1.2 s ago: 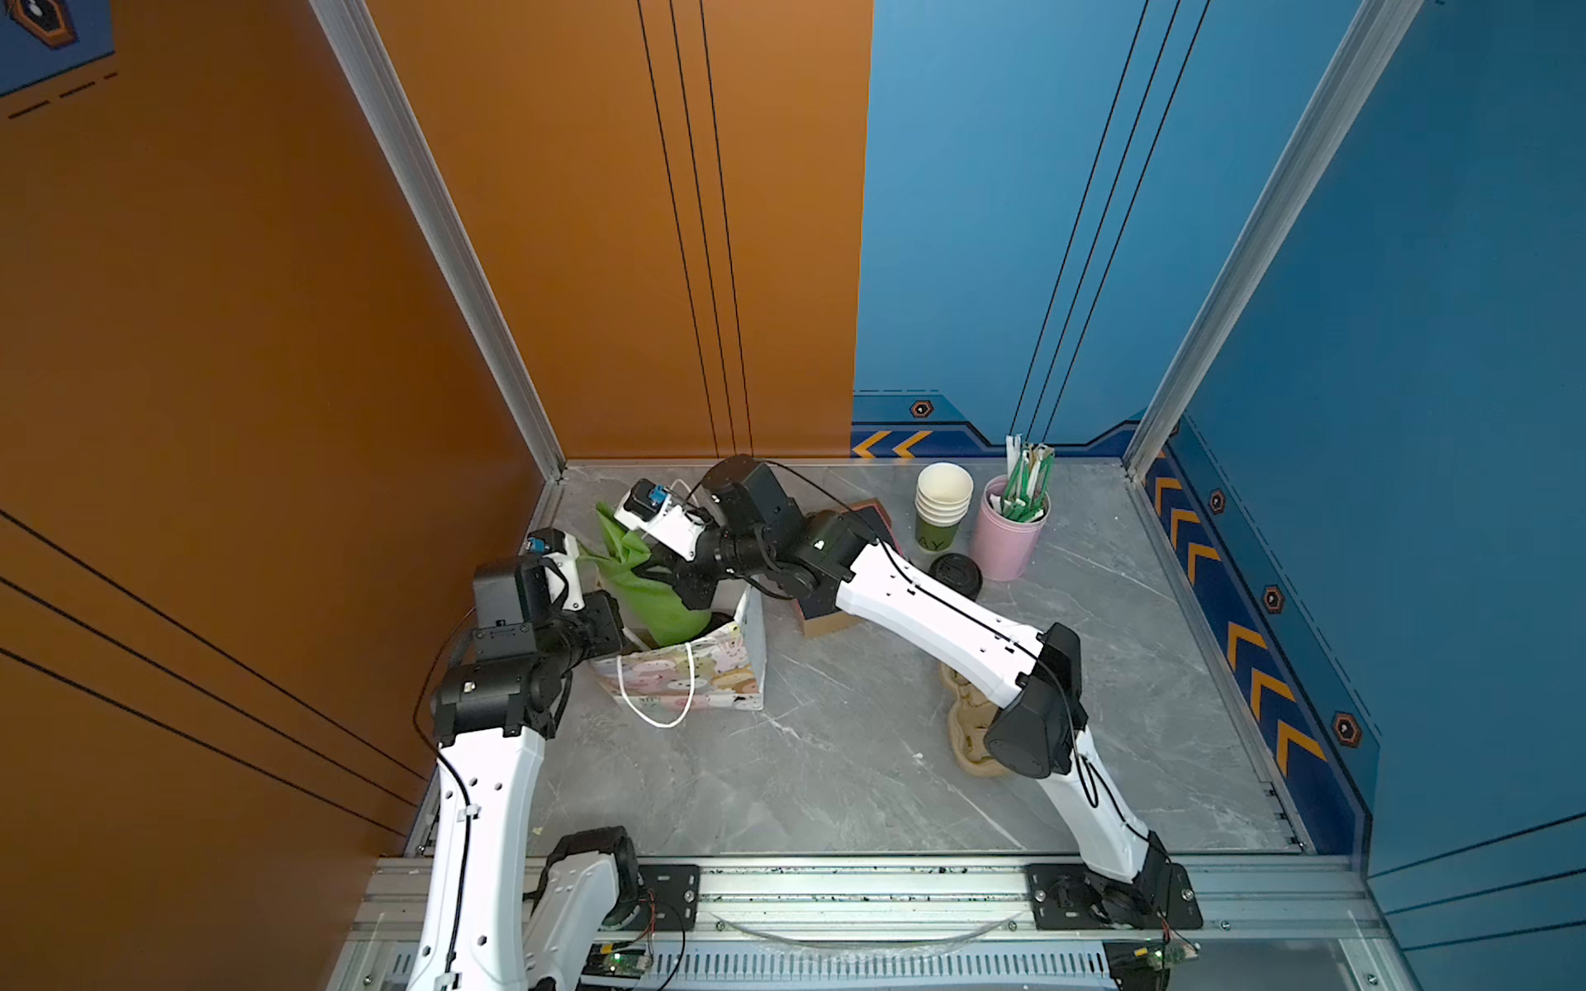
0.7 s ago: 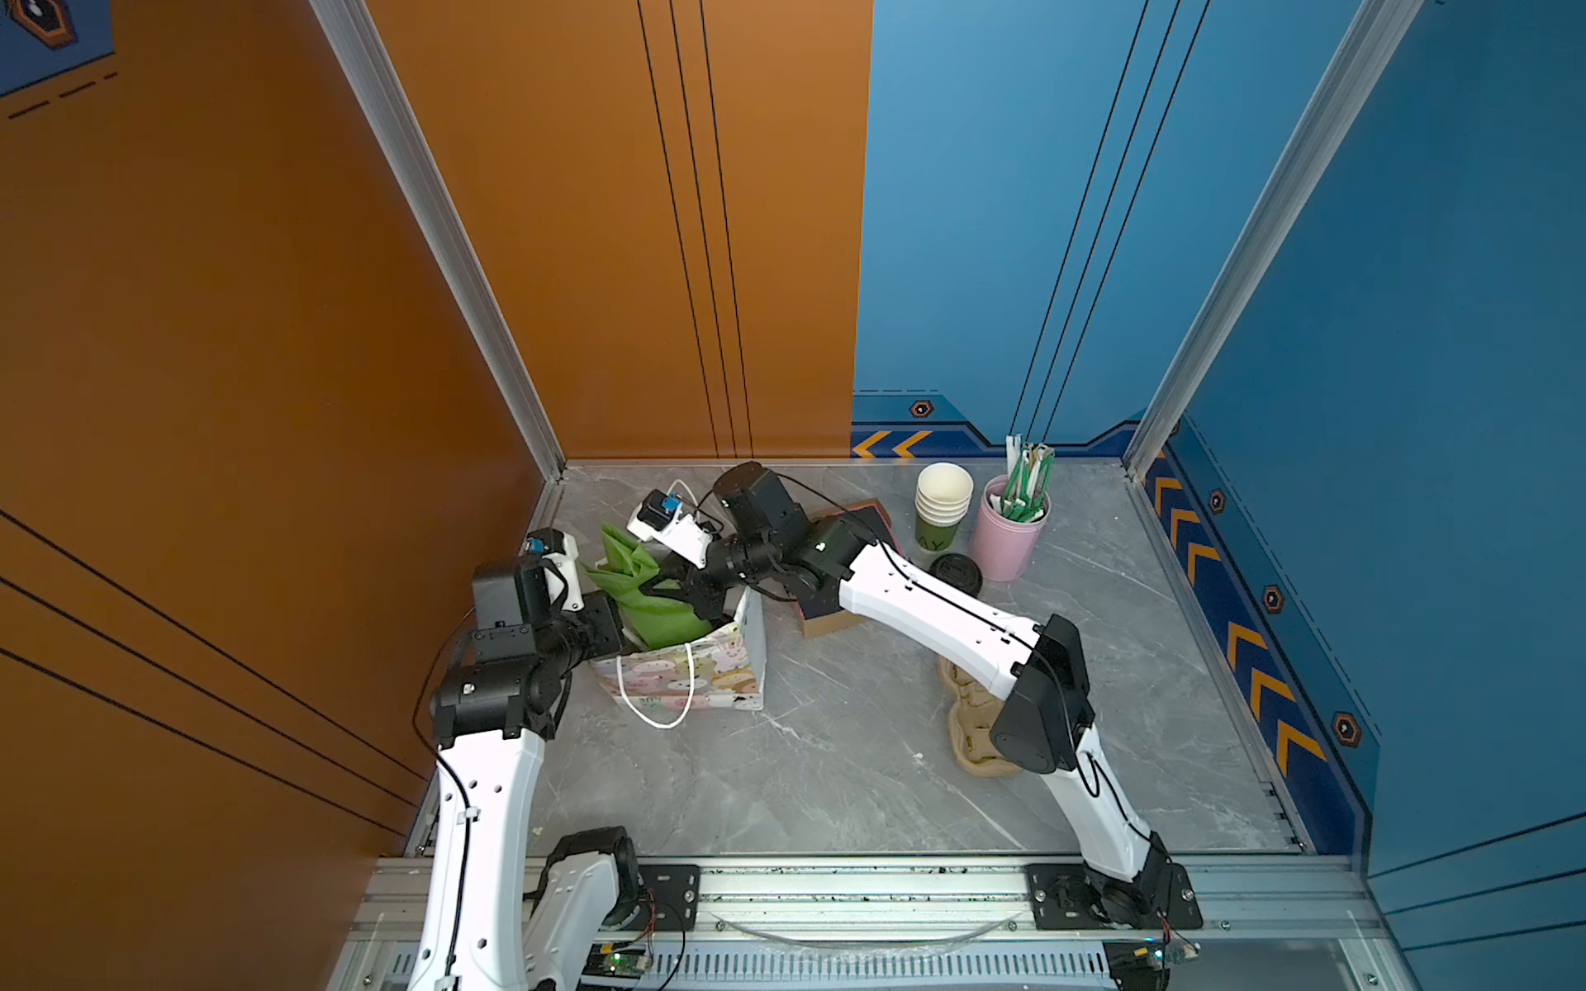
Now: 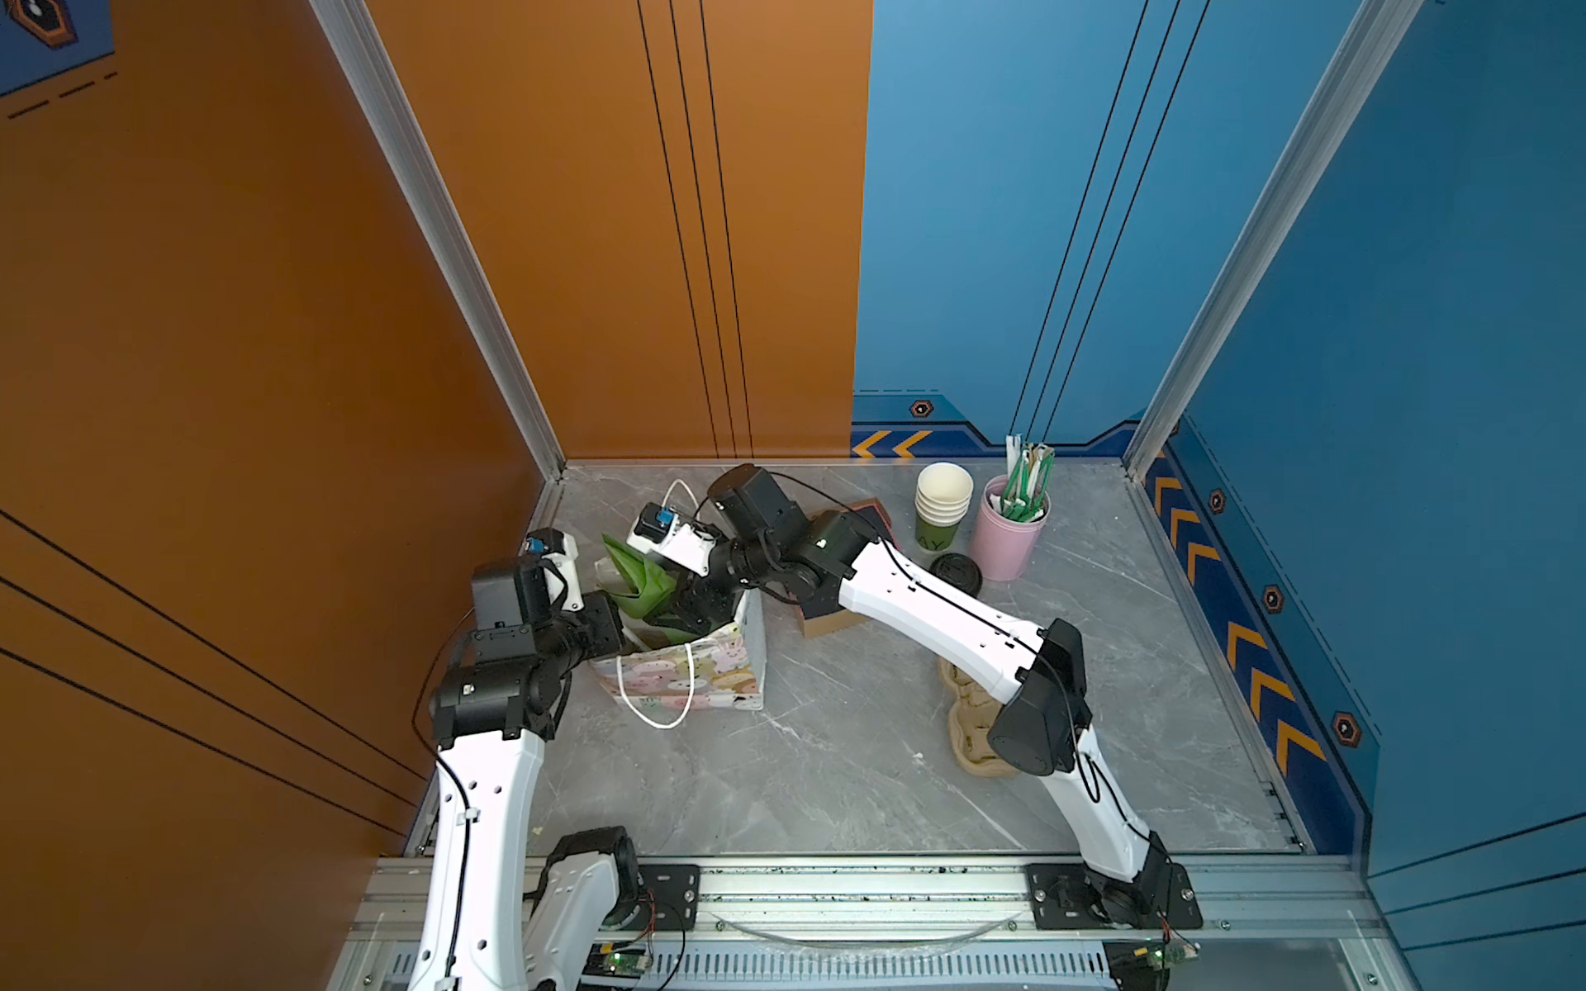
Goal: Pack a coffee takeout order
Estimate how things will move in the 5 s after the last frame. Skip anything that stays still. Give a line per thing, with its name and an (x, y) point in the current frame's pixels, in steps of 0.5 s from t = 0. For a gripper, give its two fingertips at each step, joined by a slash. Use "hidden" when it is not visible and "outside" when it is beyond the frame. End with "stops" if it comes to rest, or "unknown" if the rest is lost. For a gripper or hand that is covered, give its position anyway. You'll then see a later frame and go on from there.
green napkin: (644, 592) (641, 589) (638, 585) (649, 598) (652, 612) (658, 614) (667, 614) stops
robot's left gripper: (605, 607)/(616, 604) (605, 607)/(616, 604) (605, 607)/(616, 604) (605, 607)/(616, 604) (605, 607)/(616, 604) (592, 602)/(622, 593) (561, 579)/(626, 562) (496, 569)/(574, 542) (457, 627)/(513, 576) (483, 662)/(524, 607) (534, 640)/(585, 599)
robot's right gripper: (647, 620)/(663, 569) (635, 591)/(643, 567) (619, 556)/(620, 554) (648, 582)/(649, 580) (657, 610)/(664, 590) (645, 610)/(662, 555) (685, 559)/(718, 491) (876, 536)/(936, 495) (967, 559)/(1034, 544) (1001, 591)/(1067, 589) (1021, 611)/(1086, 618)

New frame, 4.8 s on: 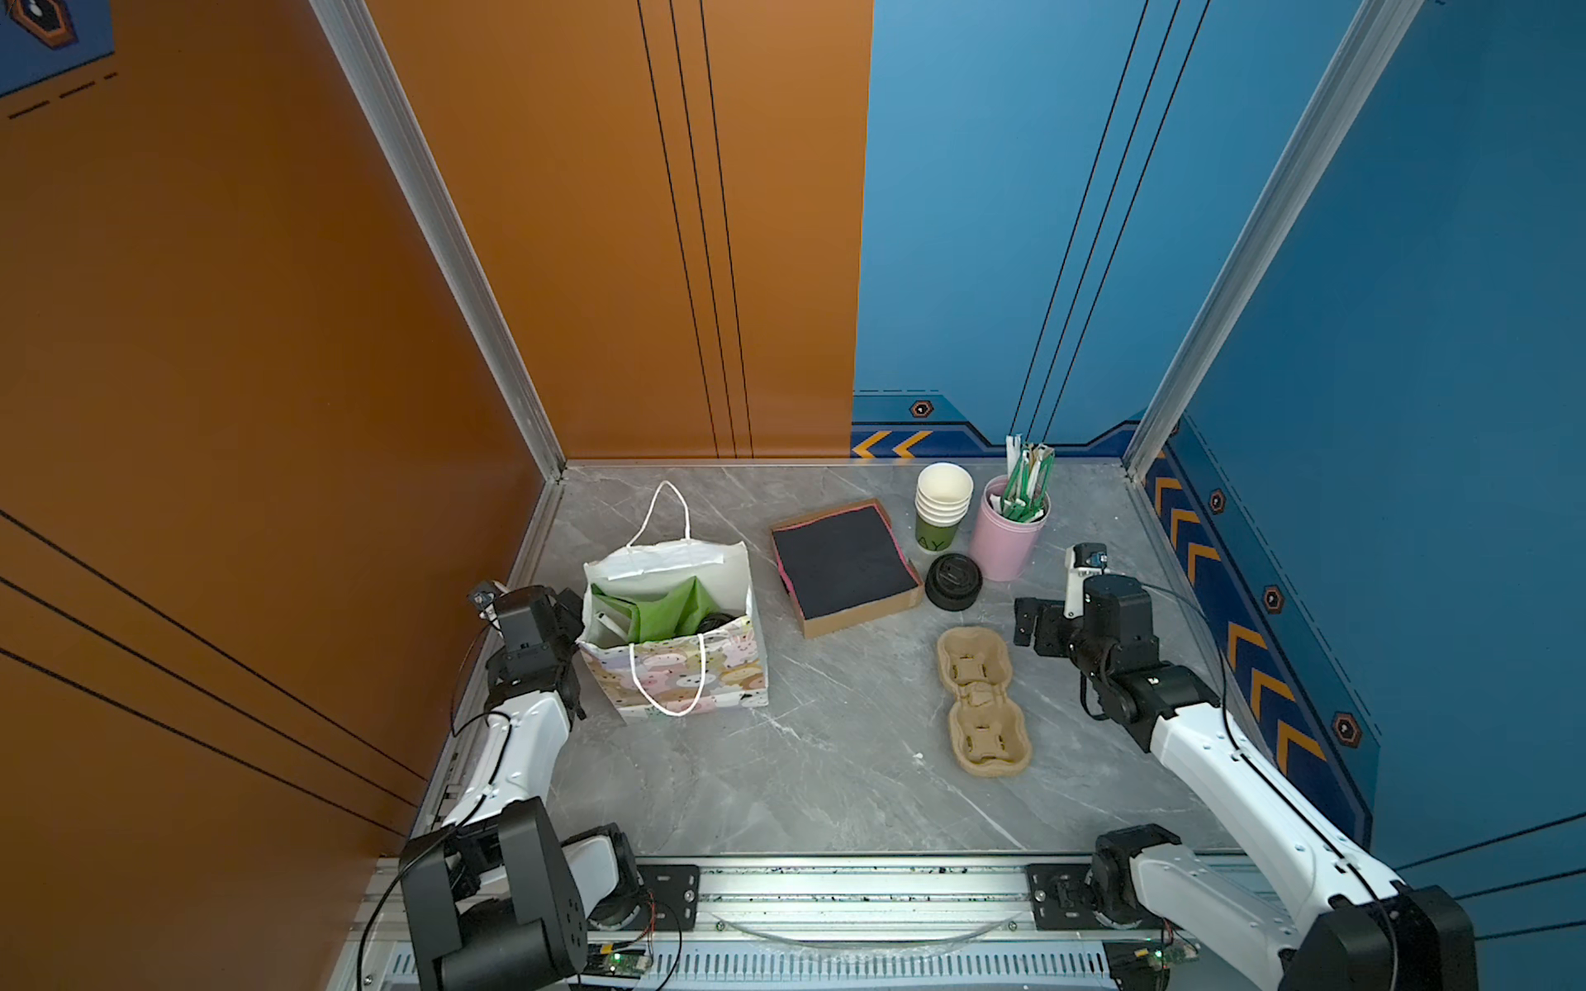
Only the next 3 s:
green napkin: (662, 614) (689, 612) (706, 612) (724, 612) (731, 612) (741, 612) (748, 612)
floral paper gift bag: (674, 634) (701, 629) (717, 631) (734, 632) (741, 632) (749, 632) (756, 632)
coffee cup with black lid: (711, 632) (741, 634) (757, 635) (773, 637) (781, 637) (789, 638) (796, 639)
robot's left gripper: (522, 647)/(570, 602) (549, 628)/(605, 595) (576, 618)/(635, 597) (594, 606)/(653, 593) (607, 608)/(665, 599) (610, 597)/(669, 590) (625, 595)/(684, 593)

